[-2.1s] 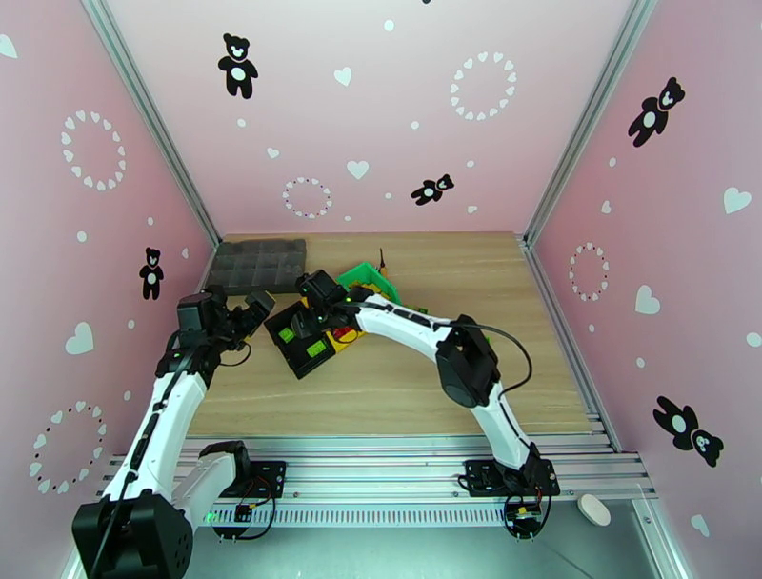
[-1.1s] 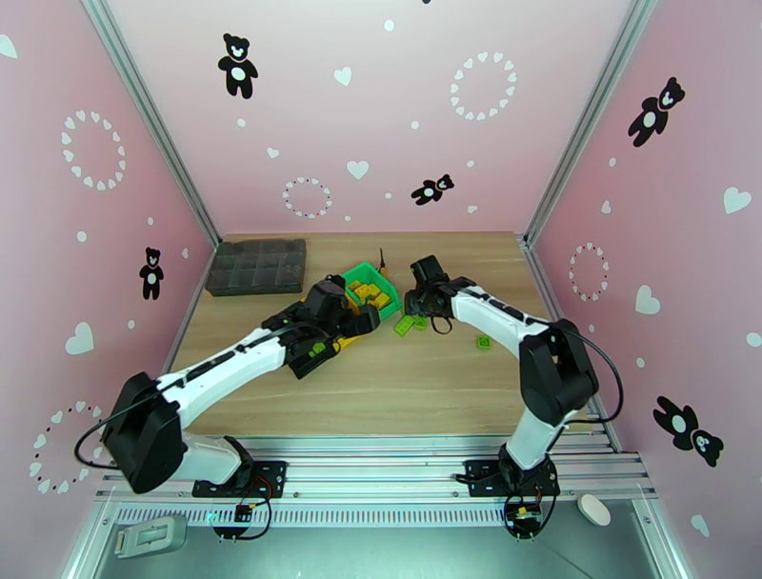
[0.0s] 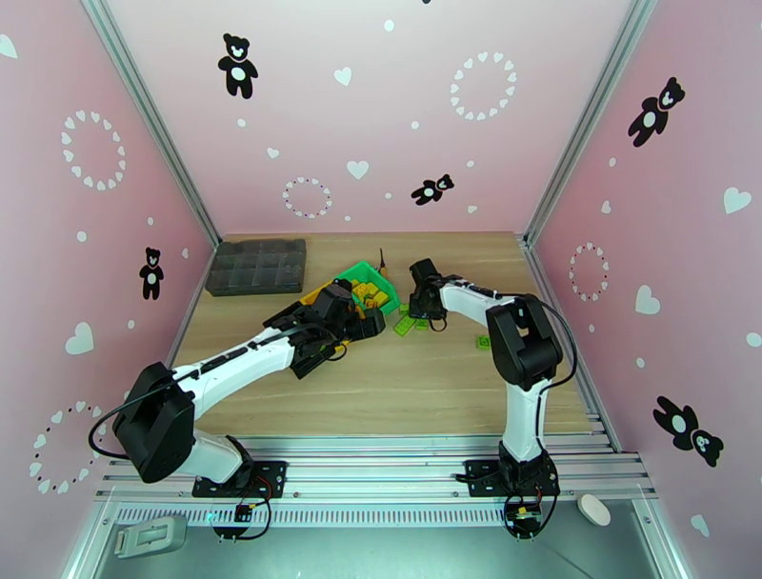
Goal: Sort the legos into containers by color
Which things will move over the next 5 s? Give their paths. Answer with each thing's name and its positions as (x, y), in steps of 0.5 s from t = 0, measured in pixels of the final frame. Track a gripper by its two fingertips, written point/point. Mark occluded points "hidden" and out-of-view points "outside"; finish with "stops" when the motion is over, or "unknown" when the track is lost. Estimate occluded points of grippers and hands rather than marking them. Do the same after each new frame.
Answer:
long lime green lego brick: (420, 320) (421, 317) (363, 319) (308, 325) (287, 340) (300, 344) hidden hidden hidden (300, 344) (300, 344)
long lime green lego brick: (404, 325) (404, 325) (404, 325) hidden hidden (404, 325) (404, 325) (404, 326) (411, 328) (393, 325) (337, 326)
left gripper: (376, 310)/(383, 329) (364, 303)/(371, 321) (310, 297)/(321, 312) (266, 303)/(277, 316) (274, 305)/(285, 318) (329, 307)/(337, 324) (356, 310)/(362, 328) (360, 311)/(366, 330) (358, 309)/(365, 328) (334, 300)/(342, 316) (290, 294)/(300, 308)
right gripper: (412, 318)/(427, 318) (414, 316)/(428, 316) (355, 320)/(370, 317) (304, 322)/(319, 318) (307, 321)/(325, 316) (370, 311)/(388, 308) (394, 324)/(413, 322) (394, 327)/(411, 326) (402, 329)/(418, 328) (384, 327)/(400, 325) (329, 329)/(344, 325)

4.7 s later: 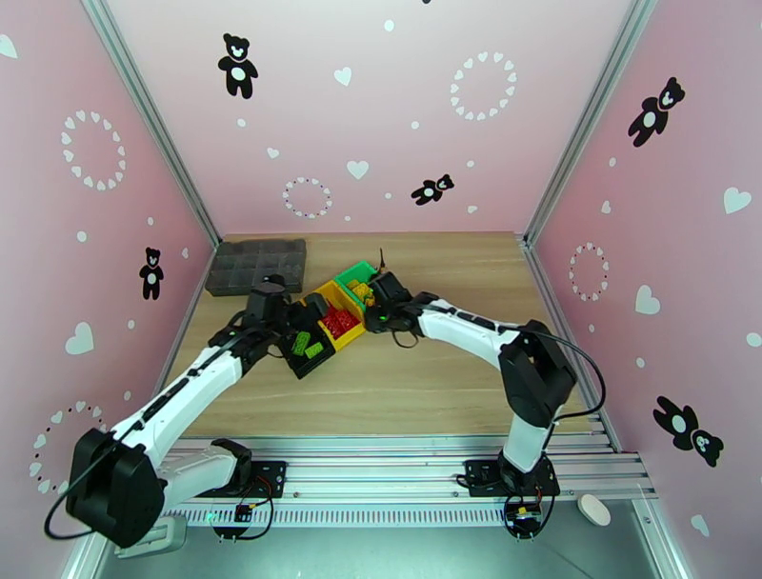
long lime green lego brick: (377, 322) (310, 329) (306, 342) hidden hidden hidden hidden hidden (306, 342) stops
small lime green lego brick: hidden hidden (483, 343) (483, 343) (483, 343) (483, 343) hidden hidden (408, 322) hidden hidden
left gripper: (318, 294)/(327, 310) (272, 294)/(282, 307) (261, 298)/(272, 311) (317, 306)/(325, 321) (373, 314)/(378, 332) (408, 318)/(410, 338) (408, 317)/(410, 336) (399, 315)/(403, 334) (343, 299)/(351, 316) (268, 294)/(279, 307) (274, 300)/(285, 313)
right gripper: (369, 325)/(385, 322) (302, 331)/(317, 326) (292, 331)/(310, 326) (358, 333)/(378, 331) (425, 334)/(446, 336) (466, 337)/(487, 340) (467, 341)/(484, 344) (460, 340)/(476, 343) (398, 324)/(413, 323) (305, 329)/(319, 324) (299, 328)/(316, 323)

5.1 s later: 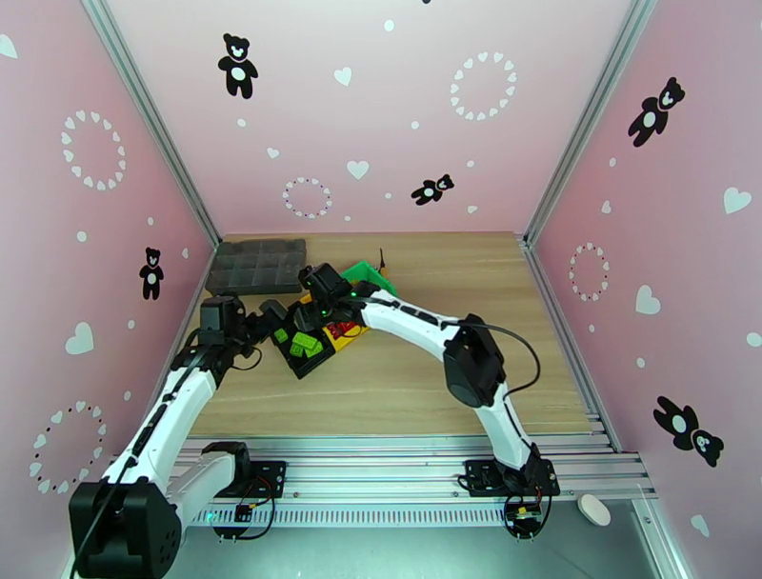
left gripper: (275, 301)/(286, 315) (332, 305)/(342, 320) (372, 308)/(378, 326) (375, 310)/(381, 329) (373, 309)/(379, 328) (330, 290)/(340, 306) (269, 292)/(280, 304) (250, 297)/(262, 309) (260, 280)/(272, 293) (243, 237)/(256, 240) (215, 303)/(258, 291)
right gripper: (298, 328)/(316, 323) (362, 314)/(380, 310) (396, 319)/(415, 317) (393, 314)/(411, 313) (398, 311)/(413, 310) (379, 312)/(393, 310) (316, 317)/(330, 313) (282, 325)/(300, 320) (337, 303)/(355, 299) (422, 271)/(445, 269) (470, 301)/(517, 304)

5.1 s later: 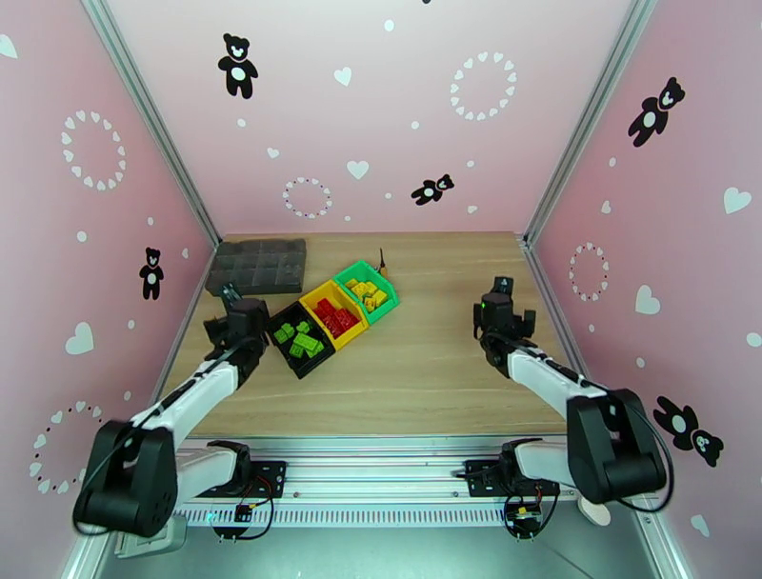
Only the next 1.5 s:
right gripper: (477, 310)/(530, 315) (472, 314)/(515, 317) (466, 318)/(500, 319) (461, 322)/(488, 320)

